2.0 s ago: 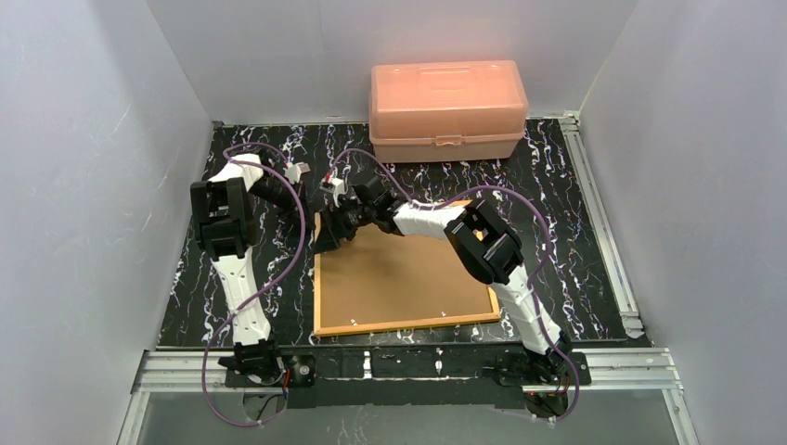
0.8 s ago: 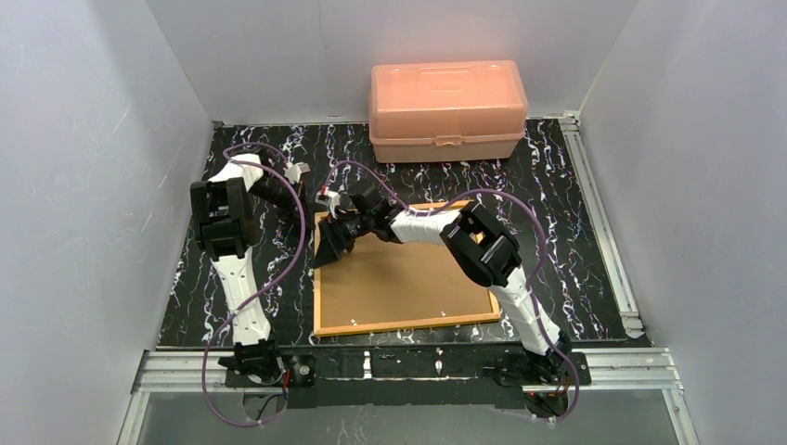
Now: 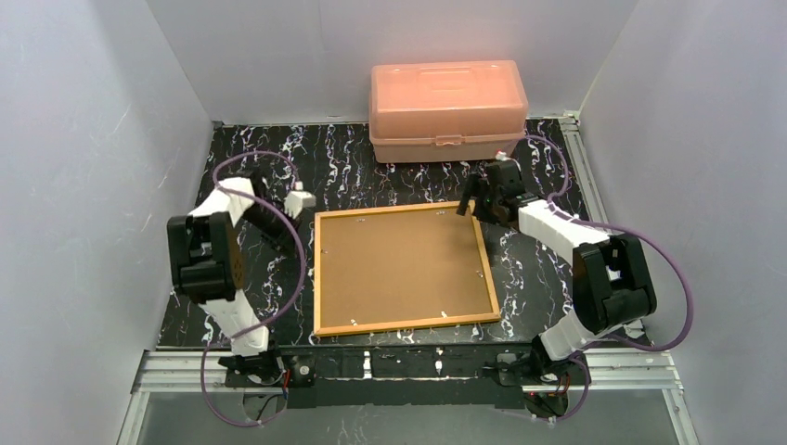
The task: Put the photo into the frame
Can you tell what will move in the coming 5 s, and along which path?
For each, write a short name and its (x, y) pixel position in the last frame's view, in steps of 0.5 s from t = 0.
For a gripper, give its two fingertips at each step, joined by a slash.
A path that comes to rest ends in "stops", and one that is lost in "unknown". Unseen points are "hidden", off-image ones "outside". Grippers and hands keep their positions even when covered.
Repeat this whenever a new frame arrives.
wooden picture frame: (401, 267) (400, 267) (387, 263) (367, 259) (364, 259) (364, 259) (364, 260) (371, 261) (386, 260) stops
robot's left gripper: (294, 258)/(295, 258) (305, 289)/(305, 290) (305, 302)/(305, 303) (303, 320)/(304, 325) (309, 261)/(312, 270) (270, 222)/(273, 223) (280, 248)/(281, 248) (289, 273)/(290, 274) (307, 288)/(307, 288) (319, 294)/(319, 294) (316, 268)/(317, 268)
robot's right gripper: (458, 209)/(488, 218) (463, 214)/(489, 229) (427, 193)/(453, 205) (375, 179)/(403, 182) (408, 198)/(439, 201) (435, 249)/(465, 260) (431, 244)/(456, 259) (432, 222)/(456, 237) (436, 209)/(459, 225) (434, 194)/(459, 206) (385, 221)/(413, 224)

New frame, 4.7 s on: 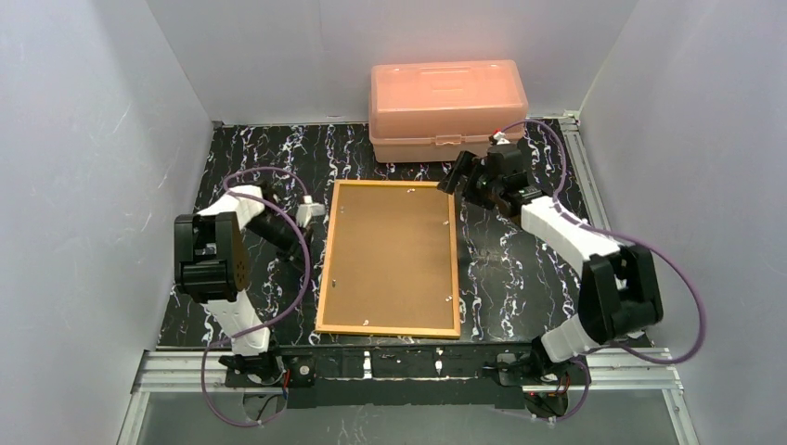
robot's right gripper: (438, 185)/(465, 197) (357, 256)/(384, 254) (323, 285)/(347, 280) (316, 286)/(339, 283) (312, 284)/(335, 283) (312, 284)/(334, 284) (311, 282)/(333, 283) (309, 281)/(332, 282) (307, 281)/(330, 281) (306, 280)/(329, 280) (311, 257)/(336, 251)

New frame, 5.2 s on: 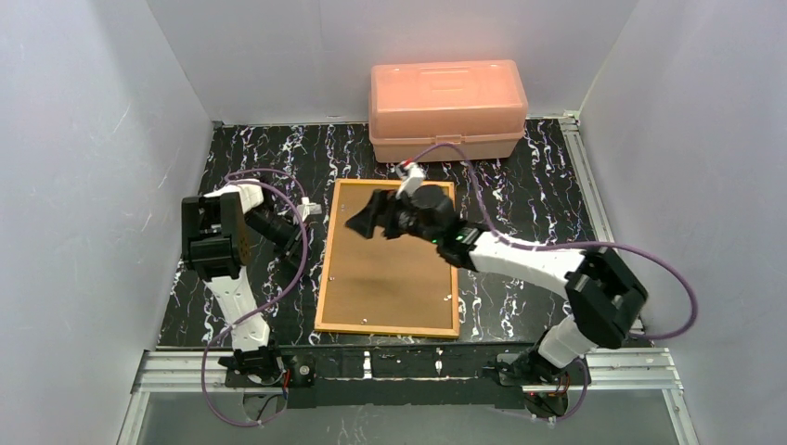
robot's left gripper: (310, 273)/(311, 273) (315, 265)/(316, 265) (319, 267)/(320, 267) (323, 268)/(324, 268) (323, 268)/(324, 268) (323, 268)/(324, 268) (323, 269)/(323, 269) (306, 280)/(306, 280) (314, 299)/(314, 299) (316, 244)/(317, 245) (326, 215)/(331, 213)
robot's right gripper: (347, 222)/(371, 220) (338, 273)/(365, 270) (312, 281)/(336, 279) (309, 283)/(333, 282) (306, 281)/(330, 280) (304, 281)/(329, 278) (304, 280)/(329, 275) (405, 178)/(433, 186) (433, 207)/(461, 217) (412, 179)/(439, 187) (376, 190)/(403, 193)

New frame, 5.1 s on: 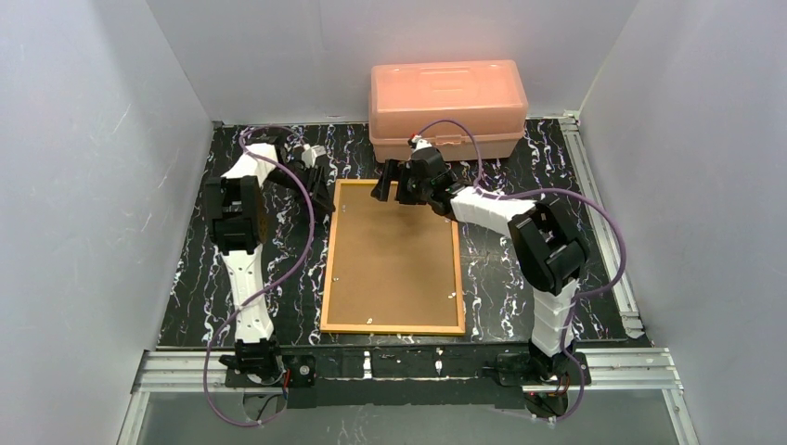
wooden picture frame: (393, 257) (401, 261) (409, 266) (416, 269) stops
robot's left gripper: (329, 211)/(335, 208) (337, 207)/(340, 206) (352, 222)/(353, 222) stops
robot's right gripper: (373, 191)/(400, 194) (366, 181)/(392, 182) (366, 194)/(390, 195) (358, 202)/(379, 206) (352, 208)/(372, 213) (347, 211)/(366, 216) (345, 209)/(363, 215) (343, 210)/(360, 216) (344, 208)/(361, 214) (347, 205)/(365, 208) (348, 215)/(366, 217)

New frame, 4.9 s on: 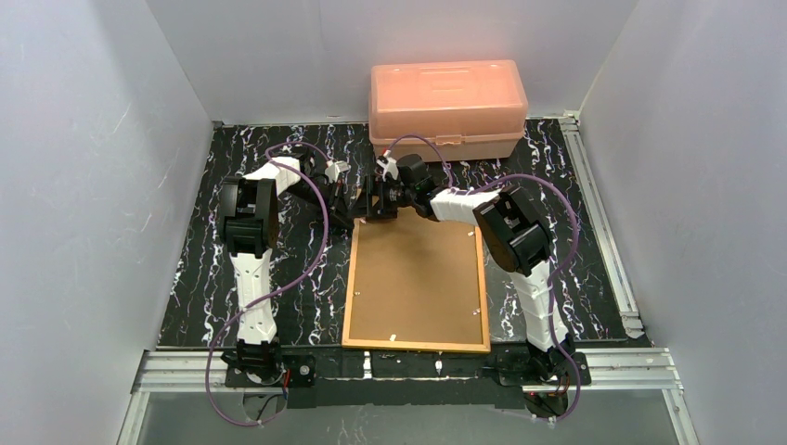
wooden picture frame: (416, 269) (416, 269) (416, 269) (416, 269) (416, 269) (416, 269) (416, 269) (416, 269) (416, 269) (402, 266) (384, 267)
robot's left gripper: (355, 226)/(355, 226) (355, 226)/(355, 226) (355, 226)/(355, 226) (355, 226)/(355, 226) (355, 226)/(355, 226) (355, 226)/(355, 226) (350, 227)/(350, 227) (326, 277)/(326, 277) (330, 294)/(330, 294) (337, 300)/(337, 300) (338, 312)/(338, 312)
robot's right gripper: (348, 214)/(366, 216) (347, 216)/(363, 218) (346, 217)/(361, 216) (346, 218)/(361, 217) (347, 219)/(361, 217) (347, 221)/(361, 218) (338, 211)/(357, 207) (451, 191)/(480, 200) (460, 204)/(487, 219) (428, 190)/(453, 203) (360, 185)/(386, 190)

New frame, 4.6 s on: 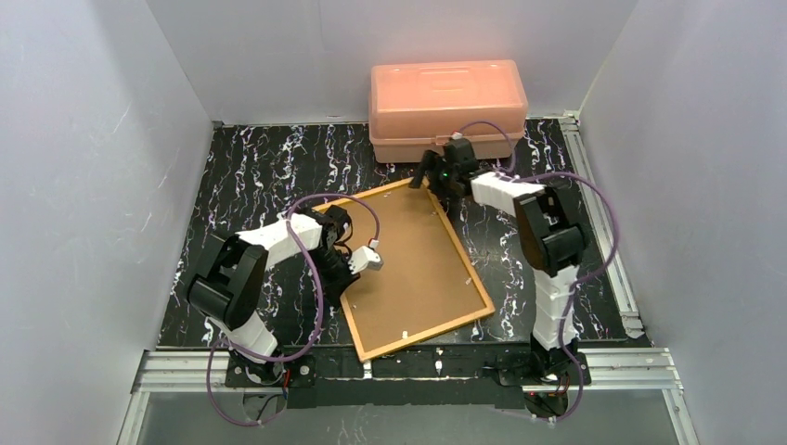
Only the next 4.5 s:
wooden picture frame: (397, 264) (380, 268) (373, 269) (373, 270) (373, 270) (394, 268) (405, 268) stops
robot's left gripper: (336, 304)/(336, 304) (339, 303)/(339, 303) (302, 205)/(302, 205) (294, 218)/(294, 218) (295, 238)/(295, 238) (306, 273)/(306, 273) (310, 243)/(310, 243) (320, 237)/(321, 236) (325, 234)/(326, 234) (326, 234)/(326, 234)
robot's right gripper: (409, 183)/(434, 195) (362, 187)/(388, 190) (436, 207)/(466, 216) (450, 285)/(479, 300) (440, 264)/(464, 283) (455, 223)/(479, 241) (462, 206)/(488, 222) (359, 222)/(384, 220) (336, 231)/(357, 230) (324, 234)/(345, 234)

